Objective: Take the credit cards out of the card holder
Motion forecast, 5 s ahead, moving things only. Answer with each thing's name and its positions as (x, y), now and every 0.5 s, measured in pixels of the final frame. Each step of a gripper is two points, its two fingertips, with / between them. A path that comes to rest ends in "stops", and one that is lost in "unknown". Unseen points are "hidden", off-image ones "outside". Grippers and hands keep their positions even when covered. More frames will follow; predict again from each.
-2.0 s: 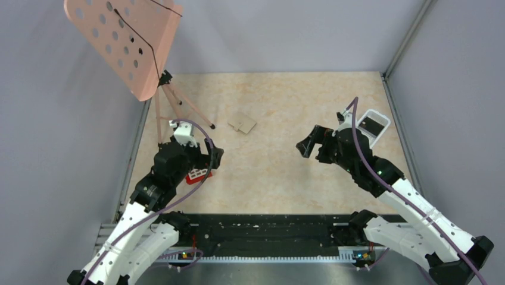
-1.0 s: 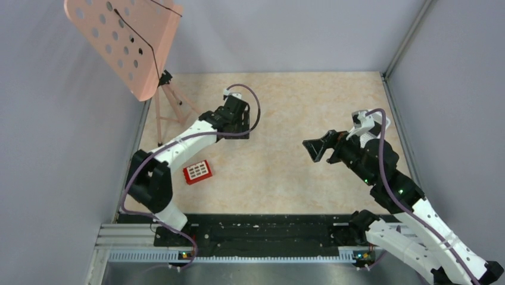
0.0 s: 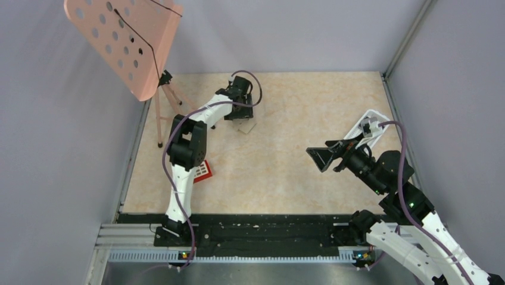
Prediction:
beige card holder: (245, 124) (251, 129) (249, 135) (249, 134) (251, 137) (264, 151) (282, 168) stops
robot's left gripper: (233, 120)/(248, 118) (243, 134)/(256, 133) (245, 140)/(258, 139) (240, 129)/(251, 128) (242, 133)/(251, 132) (261, 158)/(268, 157) (265, 164)/(271, 161) (260, 167)/(267, 164) (255, 170)/(262, 167) stops
robot's right gripper: (307, 147)/(325, 141) (307, 150)/(324, 145) (307, 156)/(323, 152) (306, 156)/(322, 153) (306, 156)/(321, 153) (308, 159)/(319, 158) (303, 169)/(308, 170) (294, 169)/(300, 171) (283, 161)/(289, 163) (281, 166)/(287, 167) (282, 167)/(287, 168)

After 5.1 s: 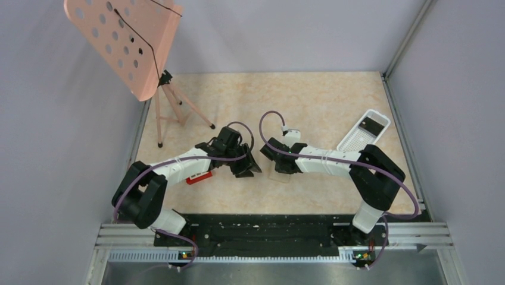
beige card holder: (281, 169) (277, 173) (268, 176) (268, 176) (271, 176) (274, 176) stops
robot's left gripper: (253, 175)/(261, 171) (261, 183)/(267, 174) (261, 187)/(267, 177) (259, 188)/(265, 179) (255, 189)/(261, 181) (253, 174)/(261, 169) (250, 176)/(259, 172) (259, 181)/(266, 178) (265, 184)/(269, 182) (268, 185)/(272, 184) (267, 183)/(273, 181)
robot's right gripper: (283, 167)/(286, 167) (282, 171)/(282, 171) (277, 170)/(277, 170) (282, 172)/(282, 172) (293, 172)/(293, 172) (280, 167)/(286, 167) (273, 172)/(278, 174) (278, 173)/(285, 175) stops

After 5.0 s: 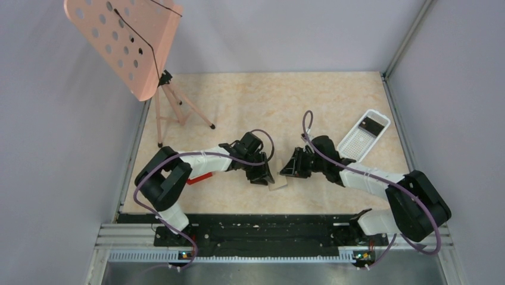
robot's left gripper: (268, 184)/(274, 181) (254, 172)/(264, 168) (246, 169)/(256, 166) (252, 170)/(260, 168) (253, 169)/(259, 167) (254, 175)/(258, 174) (250, 181)/(253, 180) (257, 169)/(261, 168) (268, 166)/(270, 165) (261, 180)/(262, 179) (259, 183)/(260, 182)
robot's right gripper: (280, 173)/(283, 174) (278, 176)/(280, 177) (259, 182)/(265, 183) (258, 179)/(264, 180) (254, 182)/(263, 182) (255, 183)/(263, 182) (271, 172)/(278, 172) (276, 171)/(279, 172) (267, 184)/(270, 184) (271, 183)/(273, 183) (279, 174)/(284, 174)

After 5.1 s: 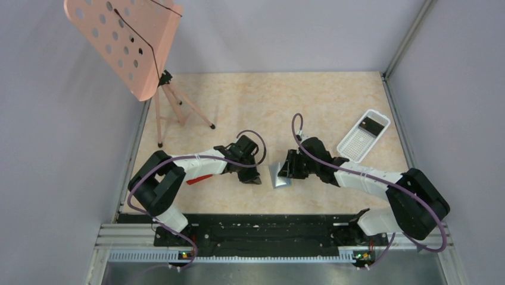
robot's right gripper: (279, 174)/(284, 175) (280, 176)/(286, 176) (274, 175)/(279, 175) (265, 177)/(269, 177) (269, 174)/(277, 174) (277, 174)/(286, 175) (277, 174)/(287, 174) (280, 175)/(290, 176) (281, 175)/(289, 176) (280, 176)/(288, 177) (276, 179)/(284, 178)

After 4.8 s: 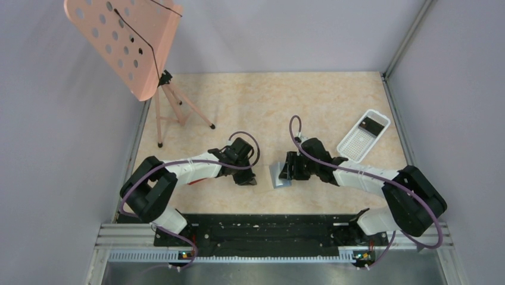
robot's left gripper: (255, 183)/(256, 183) (255, 185)/(256, 184) (255, 185)/(256, 184) (247, 177)/(248, 176) (245, 174)/(247, 173) (246, 173)/(247, 172) (246, 173)/(247, 173) (254, 175)/(255, 175) (257, 182)/(258, 182) (255, 187)/(256, 187) (256, 187)/(257, 186)
robot's right gripper: (279, 177)/(288, 177) (272, 179)/(280, 179) (266, 176)/(273, 176) (257, 175)/(264, 176) (256, 174)/(264, 173) (251, 176)/(258, 176) (250, 172)/(256, 173) (265, 166)/(273, 166) (274, 172)/(284, 172) (274, 174)/(283, 175) (268, 173)/(275, 174)

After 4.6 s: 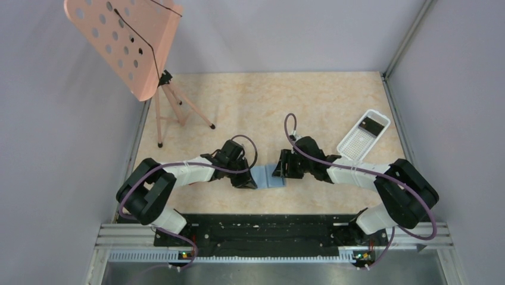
robot's left gripper: (255, 187)/(256, 187) (255, 187)/(257, 186) (238, 169)/(242, 167) (246, 170)/(249, 169) (249, 177)/(253, 176) (249, 182)/(251, 181) stops
robot's right gripper: (273, 174)/(282, 175) (265, 171)/(273, 173) (258, 173)/(265, 175) (259, 164)/(266, 165) (273, 169)/(281, 170) (276, 174)/(284, 174) (276, 175)/(283, 176) (270, 175)/(277, 176) (275, 175)/(284, 176) stops

